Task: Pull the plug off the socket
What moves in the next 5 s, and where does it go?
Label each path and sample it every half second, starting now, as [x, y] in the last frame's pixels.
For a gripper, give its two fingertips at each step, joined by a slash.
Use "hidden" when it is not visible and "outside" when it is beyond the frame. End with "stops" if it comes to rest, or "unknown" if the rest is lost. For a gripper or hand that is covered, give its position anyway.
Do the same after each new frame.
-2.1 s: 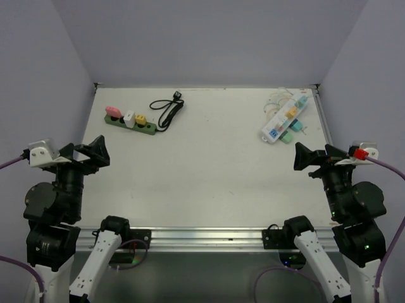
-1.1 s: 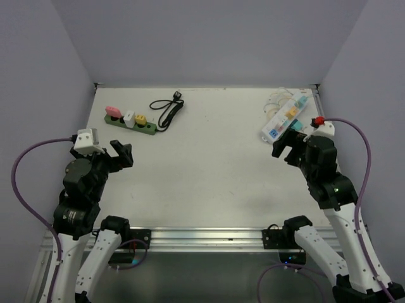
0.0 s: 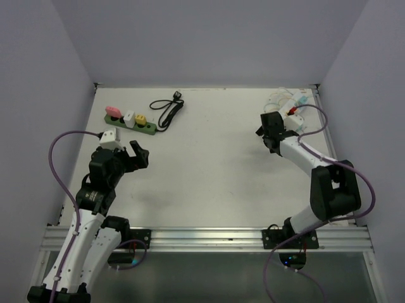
white power strip: [285, 117] [285, 117] [284, 117] [284, 117] [255, 125] [212, 151] [198, 163] stops
yellow charger with cable: [292, 112] hidden hidden hidden [261, 116] [214, 143] [200, 154] stops
light blue charger with cable: [302, 102] [302, 102] [301, 101] [300, 100] [265, 102] [208, 126] [191, 137] stops
teal plug adapter: [297, 127] [298, 126] [298, 126] [298, 126] hidden [223, 145] [211, 155] stops
robot's left gripper: [126, 154]/[147, 151] [126, 154]/[147, 151] [126, 154]/[147, 151] [126, 155]/[148, 152] [126, 155]/[147, 152] [130, 157]/[150, 154] [147, 167]/[164, 162] [170, 173]/[184, 167] [185, 176]/[198, 170] [189, 170]/[199, 165] [194, 168]/[200, 164]
robot's right gripper: [265, 133]/[281, 147] [262, 126]/[276, 141] [265, 128]/[279, 142] [265, 130]/[279, 141] [244, 144]/[260, 150] [211, 175]/[229, 173] [200, 188]/[219, 183] [205, 176]/[226, 171] [228, 173]/[249, 170] [229, 175]/[250, 171] [223, 179]/[243, 173]

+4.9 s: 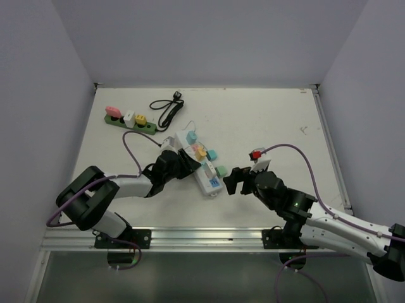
white power strip: [199, 163] [198, 165] [194, 166] [194, 167] [194, 171] [195, 172] [195, 172] [195, 172] [191, 172] [188, 176] [187, 176]
white plug adapter: [210, 170] [208, 172] hidden [202, 181] [201, 182] [201, 183] [201, 184] [202, 184] hidden [242, 158] [235, 157]
yellow charger with cable: [201, 154] [202, 157] [201, 160] [201, 161] [199, 162] [199, 163] [200, 165] [200, 165] [196, 165] [193, 169] [192, 170]
light blue charger with cable: [192, 137] [196, 139] [203, 141] [204, 142] [197, 144] [196, 145] [197, 146] [199, 146] [195, 146] [193, 150] [193, 150]
teal plug adapter: [211, 155] [213, 161] hidden hidden [208, 168] [208, 169] [208, 170] [208, 171] [206, 172] [203, 176] [202, 177]
green plug adapter: [221, 171] hidden [207, 189] [206, 189] [211, 188] [212, 189] [211, 190] [211, 191] [206, 191] [204, 195] [202, 196]
robot's left gripper: [193, 168]/[200, 164] [192, 169]/[198, 166] [188, 166]/[193, 164] [188, 167]/[193, 165] [183, 172]/[198, 170] [185, 178]/[199, 174] [192, 178]/[195, 177] [189, 177]/[193, 175] [185, 177]/[190, 175] [183, 181]/[187, 180] [182, 181]/[186, 179]
robot's right gripper: [224, 178]/[244, 173] [210, 181]/[229, 174] [196, 180]/[213, 176] [198, 178]/[204, 178] [202, 181]/[205, 181] [201, 182]/[204, 182] [201, 183]/[204, 183] [203, 182]/[206, 182] [213, 168]/[216, 168] [243, 152]/[245, 153] [234, 149]/[241, 154]

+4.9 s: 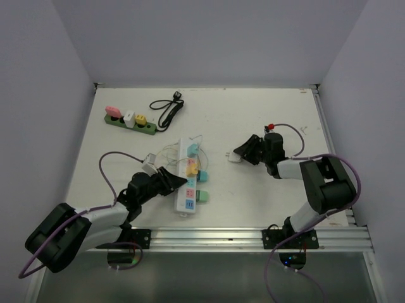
white power strip: [187, 176] [186, 176] [186, 175] [186, 175] [186, 175] [188, 175] [189, 175] [190, 176] [194, 180] [198, 186] [200, 190]
yellow charger with cable: [192, 170] [192, 170] [192, 170] hidden [192, 169] [193, 167] [194, 165] hidden hidden hidden [240, 133]
light blue charger with cable: [193, 150] [192, 150] [192, 150] [192, 150] [192, 150] [193, 149] [194, 149] hidden [204, 156] [211, 162] [218, 169]
teal plug adapter: [202, 177] [201, 177] [201, 177] [201, 177] [202, 176] [203, 176] [204, 176] [206, 175] [209, 180] [214, 190] [214, 197]
green plug adapter: [202, 196] [201, 196] [201, 196] [201, 196] [202, 196] [203, 195] [205, 195] [207, 194] [208, 200] [206, 210] [203, 215]
robot's left gripper: [182, 181]/[186, 179] [181, 181]/[185, 179] [181, 180]/[185, 179] [181, 180]/[185, 179] [181, 181]/[185, 179] [182, 181]/[186, 179] [184, 181]/[187, 179] [186, 179]/[189, 177] [189, 184]/[192, 182] [193, 190]/[196, 189] [194, 191]/[197, 191]
robot's right gripper: [234, 150]/[240, 154] [238, 148]/[251, 154] [203, 166]/[218, 165] [186, 170]/[201, 168] [187, 169]/[192, 169] [188, 170]/[194, 170] [191, 168]/[197, 168] [184, 155]/[191, 155] [173, 132]/[180, 130] [199, 114]/[205, 113] [235, 130]/[240, 131]

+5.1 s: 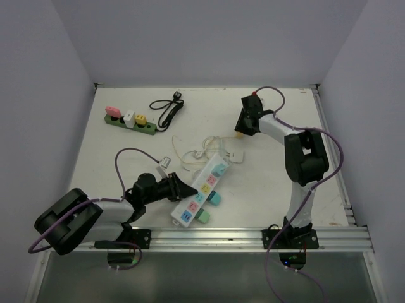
white power strip: [200, 190] [200, 185] [200, 180] [198, 180] [199, 181] [201, 186] [201, 189] [200, 191] stops
yellow charger with cable: [240, 133] [232, 141] [227, 145] hidden hidden hidden hidden hidden [219, 143] [219, 144] hidden
light blue charger with cable: [219, 170] [218, 164] [216, 160] [215, 159] hidden hidden hidden hidden hidden hidden hidden
teal plug adapter: [215, 198] [214, 192] [214, 187] [213, 186] [214, 185] [216, 185] [215, 184] [214, 185] stops
green plug adapter: [202, 216] [204, 210] [205, 205] [206, 205] [208, 205] [217, 205] [221, 205] [221, 205] [222, 206] [221, 205] [218, 205]
robot's left gripper: [194, 191]/[197, 191] [193, 190]/[196, 189] [194, 181]/[197, 180] [193, 182]/[196, 181] [192, 182]/[196, 181] [190, 183]/[200, 181] [196, 185]/[201, 183] [197, 185]/[200, 183] [198, 186]/[201, 183] [196, 186]/[199, 183] [195, 186]/[198, 183]
robot's right gripper: [237, 130]/[243, 132] [234, 129]/[249, 134] [218, 145]/[233, 149] [211, 155]/[225, 159] [210, 155]/[216, 157] [205, 157]/[211, 157] [193, 162]/[199, 161] [193, 162]/[199, 161] [192, 164]/[198, 162] [191, 159]/[197, 157] [204, 142]/[210, 141]

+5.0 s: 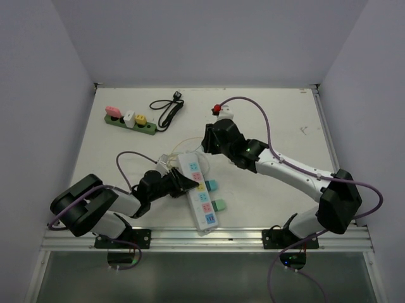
white power strip: [197, 192] [196, 189] [196, 189] [196, 186] [195, 176] [197, 174] [198, 175] [195, 175] [186, 175] [182, 174] [182, 174]
light blue charger with cable: hidden [228, 138] [229, 150] [226, 148] [226, 148] [226, 148] [226, 150] [224, 151] [219, 153] [213, 154] [213, 154]
teal plug adapter: [211, 185] [210, 184] [211, 184] [211, 182] [211, 173] [214, 171] [215, 172] [214, 172] [214, 174] [217, 176] [221, 179]
green plug adapter: [218, 205] [215, 206] [214, 206] [214, 205] [214, 196] [216, 194] [216, 196] [213, 196] [206, 194] [203, 193] [203, 193]
robot's left gripper: [195, 186]/[198, 183] [194, 183]/[197, 183] [195, 183]/[198, 183] [195, 181]/[198, 180] [195, 170]/[198, 170] [197, 168]/[200, 168] [198, 169]/[200, 169] [197, 169]/[199, 170] [185, 168]/[187, 169] stops
robot's right gripper: [204, 142]/[210, 141] [225, 133]/[231, 133] [226, 143]/[239, 145] [228, 142]/[244, 143] [218, 171]/[229, 170] [211, 174]/[218, 171] [211, 175]/[214, 172] [212, 174]/[213, 172] [213, 175]/[214, 173] [216, 178]/[219, 178] [218, 174]/[227, 175]

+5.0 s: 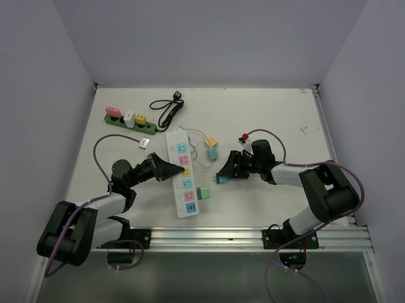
white power strip: [182, 174] [182, 174] [182, 174] [182, 174] [182, 174] [180, 173] [179, 170] [196, 170] [212, 169] [218, 169] [215, 170]
light blue charger with cable: [213, 154] [213, 154] [212, 154] [212, 155] [209, 155] [204, 155] [203, 155] [205, 155] hidden hidden hidden
green plug adapter: [203, 193] [203, 193] [203, 193] [204, 194] [206, 192] [213, 187] [221, 180] [237, 175] [243, 175] stops
robot's left gripper: [182, 168]/[184, 168] [182, 168]/[184, 168] [182, 167]/[184, 167] [183, 167]/[183, 168] [183, 169]/[183, 170] [179, 170]/[179, 171] [177, 168]/[178, 168] [193, 168]/[195, 167] [214, 168]/[217, 166] [209, 163]/[216, 160] [176, 147]/[193, 146]
robot's right gripper: [218, 174]/[227, 175] [217, 170]/[227, 168] [203, 190]/[208, 184] [202, 193]/[204, 190] [206, 192]/[207, 189] [211, 188]/[212, 185] [220, 179]/[222, 177] [235, 172]/[240, 173] [242, 170]/[254, 172] [228, 171]/[243, 169] [212, 169]/[229, 164]

